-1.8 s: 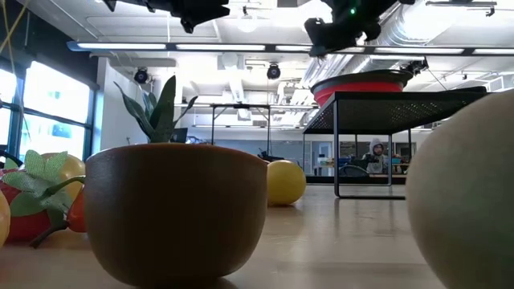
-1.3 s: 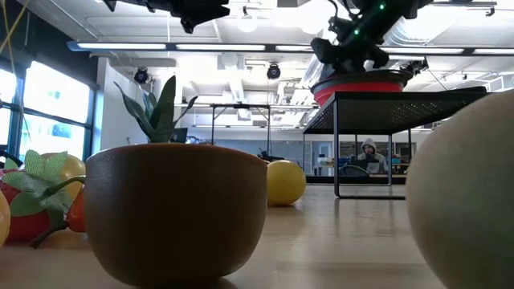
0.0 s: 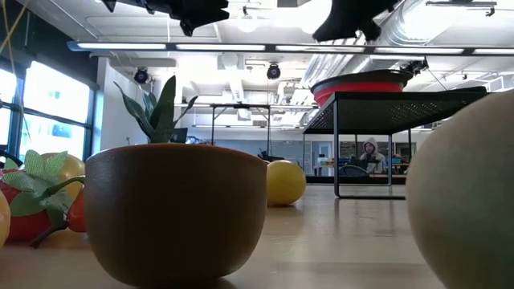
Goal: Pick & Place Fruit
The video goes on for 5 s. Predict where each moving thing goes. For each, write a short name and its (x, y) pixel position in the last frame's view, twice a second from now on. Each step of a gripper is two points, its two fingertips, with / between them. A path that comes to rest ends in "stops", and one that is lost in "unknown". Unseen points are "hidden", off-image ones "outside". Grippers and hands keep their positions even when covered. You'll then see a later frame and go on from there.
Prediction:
robot's left gripper: (230, 15)/(229, 5) (227, 24)/(226, 11) (219, 21)/(216, 6) outside outside outside outside outside stops
robot's right gripper: (313, 38)/(317, 41) (308, 8)/(308, 8) outside outside outside outside outside outside outside outside outside/(482, 5)

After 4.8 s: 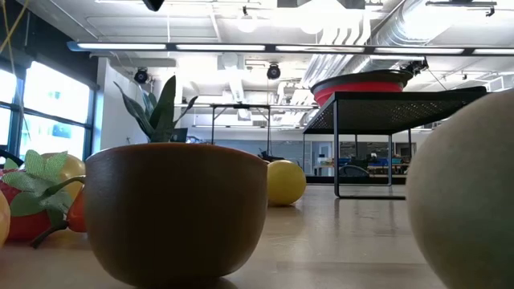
pale green pear: (508, 197) (508, 197) (508, 197) (512, 206) (512, 202) (502, 81) hidden hidden (324, 24) (331, 44) (341, 64)
robot's left gripper: outside outside outside outside outside outside outside outside (207, 15)/(204, 6) (211, 41)/(213, 34) (211, 46)/(213, 40)
robot's right gripper: outside outside/(511, 82) outside/(500, 167) outside outside outside outside/(406, 0) outside (320, 11)/(326, 20) (332, 54)/(338, 55) (342, 72)/(349, 71)

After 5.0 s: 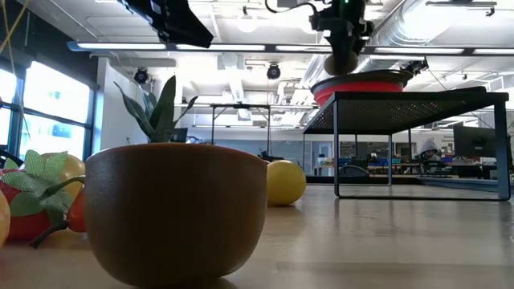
robot's left gripper: (211, 46)/(213, 40) (211, 46)/(213, 40) (211, 46)/(213, 40) (211, 46)/(213, 40) (211, 46)/(213, 40) (212, 44)/(213, 37) (198, 61)/(198, 52) (165, 52)/(159, 37) (109, 62)/(91, 47) (77, 77)/(45, 60) (52, 137)/(10, 129)
robot's right gripper: (342, 72)/(349, 71) (345, 78)/(354, 78) (354, 100)/(361, 99) (354, 94)/(363, 93) (352, 53)/(357, 56) (329, 36)/(329, 36) (311, 7)/(311, 7) outside outside stops

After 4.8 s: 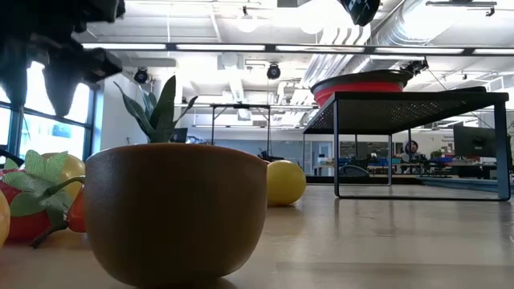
red strawberry: (13, 189) (13, 189) (13, 189) (13, 189) (12, 188) (26, 175) (100, 112) (177, 53) (247, 21) (280, 8) hidden
yellow-orange round fruit: (58, 183) (58, 183) (58, 183) (59, 183) (65, 183) (71, 183) (79, 183) (91, 183) hidden (95, 182) (90, 182)
robot's left gripper: (61, 117)/(22, 107) (36, 159)/outside (25, 187)/outside (25, 188)/outside (7, 187)/outside outside (37, 127)/(37, 127) (164, 58)/(164, 58) (235, 38)/(235, 38) (271, 13)/(271, 13) (293, 22)/(293, 22)
robot's right gripper: outside outside outside outside outside outside outside outside outside (312, 3)/(311, 3) (314, 15)/(314, 15)

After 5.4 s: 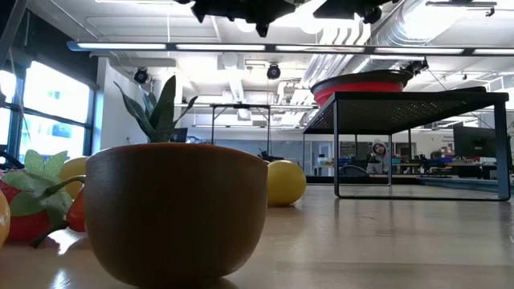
robot's left gripper: (295, 7)/(295, 7) outside (306, 2)/(306, 2) (306, 10)/(306, 10) (306, 10)/(306, 10) (306, 14)/(305, 9) (295, 12)/(294, 5) (282, 16)/(280, 9) stops
robot's right gripper: (313, 14)/(314, 14) (306, 1)/(313, 8) outside/(309, 0) outside outside outside (309, 2)/(314, 6) (329, 35)/(336, 37) (345, 69)/(353, 72) (348, 87)/(356, 90) (342, 69)/(351, 73)

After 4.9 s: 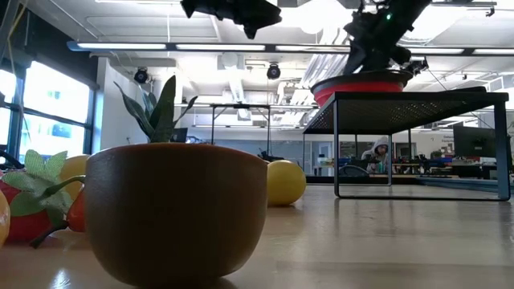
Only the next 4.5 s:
robot's left gripper: (282, 18)/(281, 12) (284, 39)/(283, 35) (251, 49)/(251, 48) (210, 75)/(210, 74) (161, 84)/(161, 83) (142, 81)/(142, 80) (123, 91)/(130, 78) (130, 92)/(151, 63) (140, 54)/outside (107, 102)/(123, 63)
robot's right gripper: (344, 78)/(355, 82) (335, 48)/(335, 49) (323, 25)/(323, 25) (320, 22)/(320, 22) stops

